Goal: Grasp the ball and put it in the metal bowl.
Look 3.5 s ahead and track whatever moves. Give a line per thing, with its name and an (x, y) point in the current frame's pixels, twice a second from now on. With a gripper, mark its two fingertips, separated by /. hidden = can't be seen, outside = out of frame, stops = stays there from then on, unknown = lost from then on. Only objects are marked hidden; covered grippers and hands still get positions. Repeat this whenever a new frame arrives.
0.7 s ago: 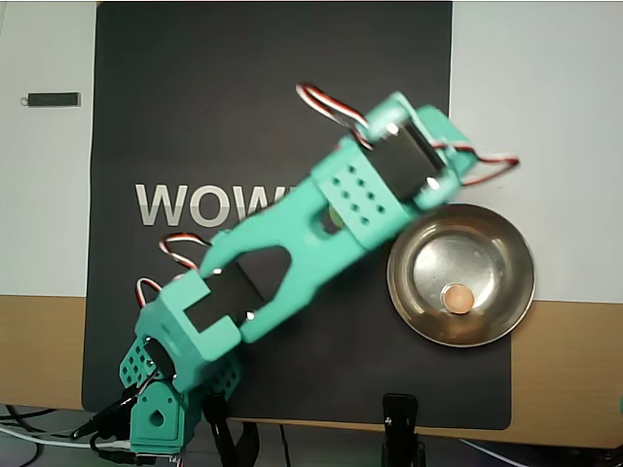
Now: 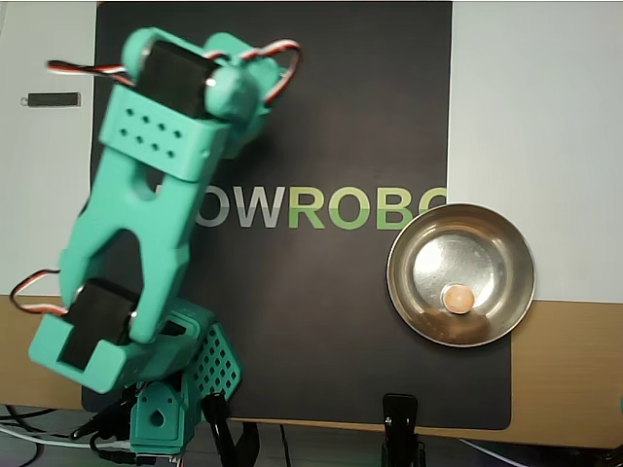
green robot gripper: (236, 91)/(228, 88) (182, 98)/(174, 95) (141, 106)/(133, 104) (150, 120)/(144, 116) (160, 134)/(154, 129) (165, 146)/(161, 141) (169, 157)/(164, 151) (172, 168)/(167, 162)

